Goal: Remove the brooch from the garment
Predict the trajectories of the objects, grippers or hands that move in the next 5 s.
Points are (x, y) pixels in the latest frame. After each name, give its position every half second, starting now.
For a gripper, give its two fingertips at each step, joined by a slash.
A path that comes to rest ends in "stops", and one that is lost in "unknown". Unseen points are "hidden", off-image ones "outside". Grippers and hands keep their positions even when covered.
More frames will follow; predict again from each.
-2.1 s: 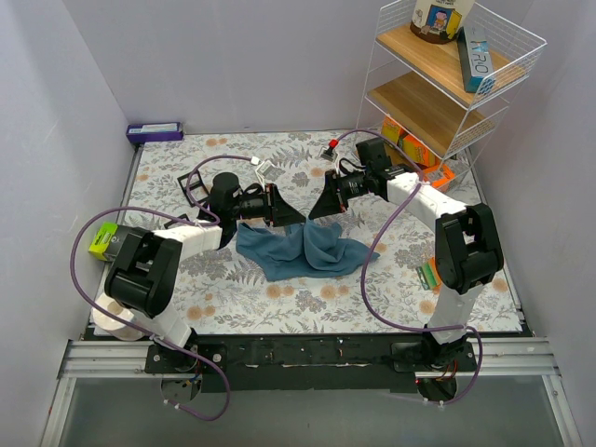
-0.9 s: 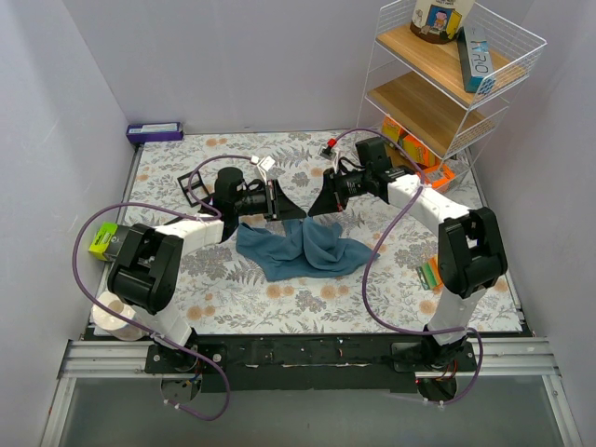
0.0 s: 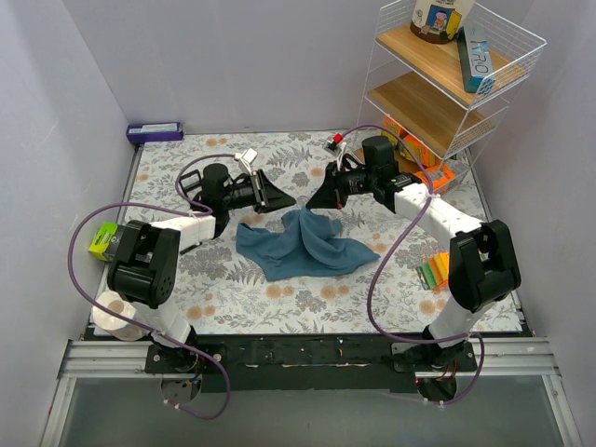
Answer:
blue cloth garment: (304, 246) (298, 249) (297, 247) (297, 247) (297, 246) (297, 246) (297, 245) (298, 243) (299, 242) (300, 228) (299, 229)
round blue and white brooch: (302, 203) (297, 204) (299, 200) (299, 198) hidden hidden hidden hidden hidden hidden (315, 191)
robot's left gripper: (293, 201)/(295, 199) (286, 206)/(289, 201) (293, 202)/(295, 198) (298, 202)/(299, 199) (299, 201)/(300, 198) (299, 201)/(300, 198) (300, 197)/(302, 195) (304, 193)/(305, 191) (305, 190)/(307, 188) (308, 170)/(314, 169) (289, 172)/(298, 175)
robot's right gripper: (305, 205)/(305, 205) (299, 207)/(299, 207) (304, 199)/(304, 199) (303, 198)/(303, 198) (302, 198)/(302, 198) (302, 197)/(302, 197) (302, 196)/(302, 196) (305, 193)/(305, 193) (306, 191)/(306, 191) (306, 185)/(306, 185) (306, 196)/(306, 196)

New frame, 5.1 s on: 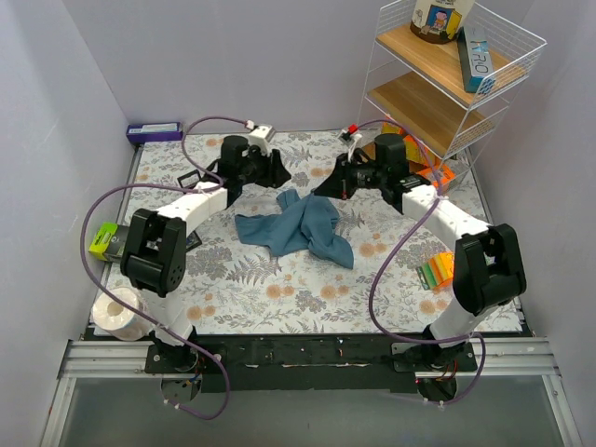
round blue and white brooch: (315, 191) (318, 189) (318, 189) (318, 188) (319, 185) (322, 185) (328, 197) hidden hidden hidden hidden
robot's left gripper: (283, 174)/(292, 177) (295, 202)/(304, 200) (301, 201)/(310, 199) (302, 206)/(311, 204) (300, 212)/(309, 211) (294, 185)/(304, 196) (318, 201)/(324, 225) (333, 198)/(336, 211) (334, 201)/(335, 203) (309, 204)/(310, 205) (307, 206)/(307, 207)
robot's right gripper: (314, 192)/(314, 192) (324, 190)/(327, 190) (321, 181)/(326, 182) (320, 189)/(325, 191) (315, 188)/(315, 188) (328, 180)/(328, 180) (331, 196)/(331, 196) (334, 196)/(334, 196) (337, 194)/(340, 197) (344, 195)/(348, 190) (315, 225)/(318, 213)

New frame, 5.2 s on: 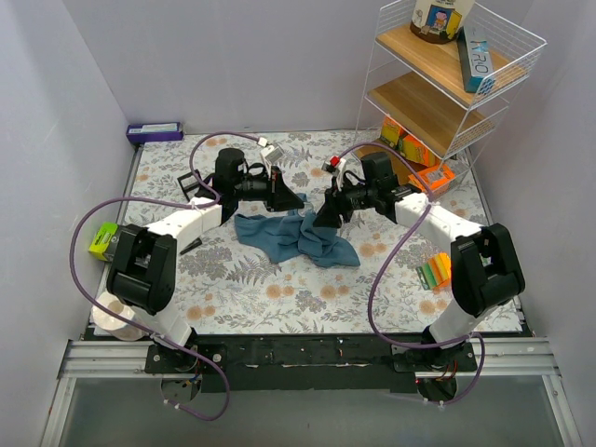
round blue and white brooch: hidden (290, 209) (293, 208) (295, 206) (297, 204) (298, 201) (297, 199) (295, 199) (295, 195) (295, 191) (295, 189)
robot's left gripper: (304, 204)/(305, 205) (290, 203)/(291, 204) (293, 203)/(293, 203) (294, 201)/(294, 202) (298, 207)/(299, 210) (300, 206)/(301, 208) (299, 204)/(300, 205) (297, 203)/(298, 203) (295, 200)/(297, 201) (292, 191)/(296, 193) (291, 186)/(296, 191)
robot's right gripper: (313, 223)/(317, 215) (326, 203)/(329, 200) (301, 212)/(303, 204) (300, 207)/(300, 206) (300, 204)/(300, 204) (300, 203)/(300, 203) (300, 203)/(300, 203) (299, 203)/(299, 203) (298, 202)/(298, 202) (297, 196)/(297, 196) (297, 194)/(297, 194)

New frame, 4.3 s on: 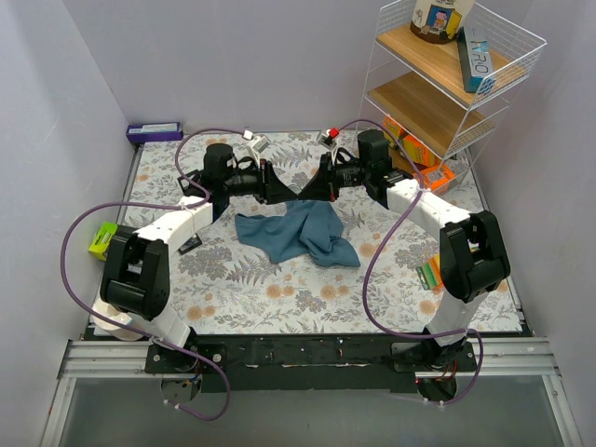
round blue and white brooch: (295, 192) (295, 190) (295, 189) (296, 192) (294, 198) (291, 207) (289, 209) (286, 205) stops
robot's left gripper: (294, 193)/(296, 194) (291, 189)/(297, 192) (292, 185)/(297, 191) (294, 189)/(297, 193) (294, 194)/(296, 195) (292, 200)/(292, 200) (284, 213)/(284, 213) (284, 200)/(284, 199) stops
robot's right gripper: (297, 197)/(297, 197) (297, 195)/(297, 195) (297, 194)/(297, 194) (298, 197)/(298, 197) (297, 201)/(297, 201) (297, 209)/(297, 209) (304, 211)/(305, 207) (302, 209)/(305, 208) (294, 205)/(296, 204) (289, 206)/(290, 205) (288, 206)/(288, 206)

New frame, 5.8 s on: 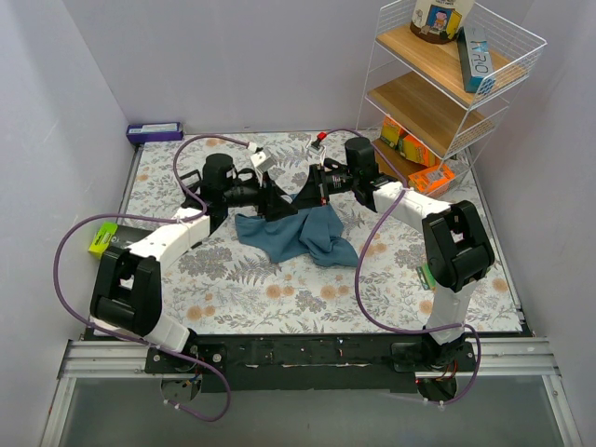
round blue and white brooch: (286, 202) (286, 202) (287, 202) (288, 202) (288, 203) (288, 210) (284, 209) (282, 206) (280, 211) (270, 215) hidden
robot's left gripper: (291, 199)/(298, 210) (283, 189)/(291, 205) (287, 198)/(290, 205) (289, 197)/(292, 203) (292, 200)/(293, 203) (293, 211)/(293, 213) (289, 212)/(288, 213) (285, 205)/(286, 210) (283, 207)/(285, 216) (275, 216)/(275, 217) (214, 202)/(216, 203)
robot's right gripper: (289, 207)/(289, 207) (290, 206)/(290, 206) (290, 206)/(290, 206) (291, 205)/(291, 205) (291, 206)/(291, 206) (290, 214)/(290, 214) (286, 214)/(286, 214) (285, 210)/(285, 210) (284, 215)/(284, 215) (289, 205)/(289, 196) (315, 172)/(322, 160)

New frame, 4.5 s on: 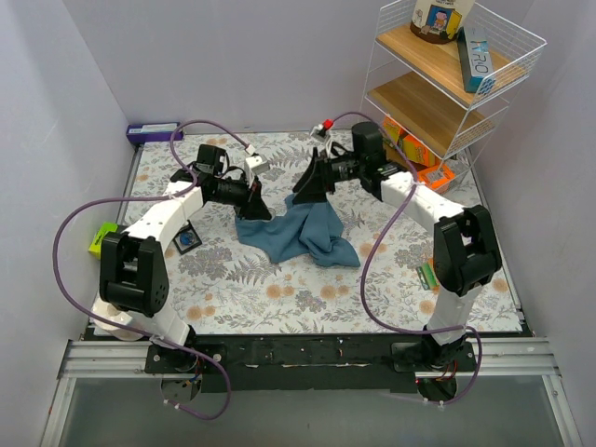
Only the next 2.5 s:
robot's left gripper: (271, 216)/(271, 217) (212, 202)/(213, 204) (201, 195)/(202, 196) (196, 188)/(197, 189) (191, 183)/(196, 190) (193, 187)/(201, 196)
robot's right gripper: (293, 200)/(293, 190) (314, 172)/(322, 160) (319, 179)/(326, 169) stops

